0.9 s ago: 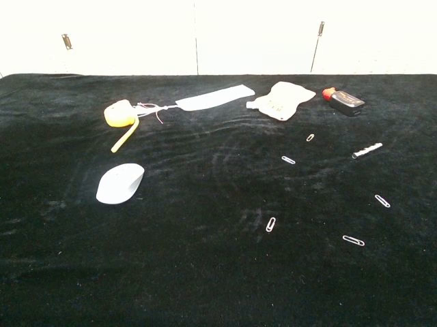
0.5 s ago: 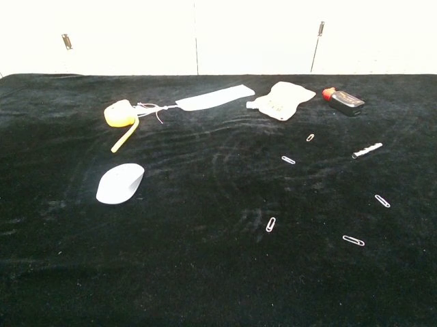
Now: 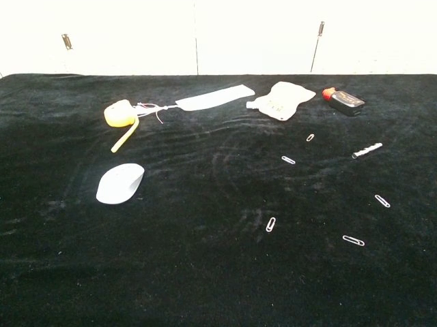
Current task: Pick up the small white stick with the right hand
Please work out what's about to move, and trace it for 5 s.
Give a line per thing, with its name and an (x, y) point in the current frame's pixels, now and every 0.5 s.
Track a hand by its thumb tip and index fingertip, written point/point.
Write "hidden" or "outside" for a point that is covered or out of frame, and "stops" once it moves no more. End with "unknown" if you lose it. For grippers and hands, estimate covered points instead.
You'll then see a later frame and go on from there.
small white stick: (367, 151) (367, 151) (367, 151) (367, 151) (367, 151) (368, 151) (368, 151) (369, 145) (366, 141) (353, 131) (340, 128)
right robot hand: outside (436, 126)/(419, 110) (401, 142)/(390, 131) (384, 147)/(375, 138) (380, 150)/(371, 141) (377, 152)/(372, 146) (376, 152)/(372, 147) (376, 146)/(373, 141) (373, 140)/(371, 137) (360, 130)/(358, 127) (347, 126)/(345, 123)

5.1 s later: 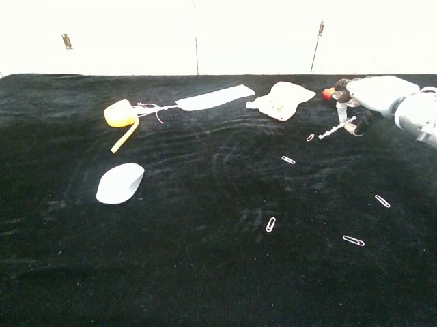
small white stick: (337, 127) (324, 129) (317, 125) (300, 129) (294, 134) (306, 139) (328, 127) (391, 111) (429, 136) (431, 152) (431, 162)
small paper clip: (310, 138) (306, 136) (298, 135) (284, 142) (277, 146) (289, 153) (308, 141) (365, 125) (404, 147) (407, 161) (410, 168)
silver paper clip: (288, 160) (288, 160) (288, 160) (288, 160) (288, 160) (289, 158) (309, 145) (367, 128) (405, 150) (407, 164) (409, 171)
right robot hand: (345, 125)/(343, 123) (331, 128)/(330, 126) (323, 123)/(321, 121) (306, 125)/(303, 123) (300, 130)/(297, 128) (312, 136)/(309, 133) (335, 125)/(332, 122) (400, 108)/(396, 104) (436, 134)/(436, 129) (436, 137)/(434, 116) (436, 126)/(431, 81)

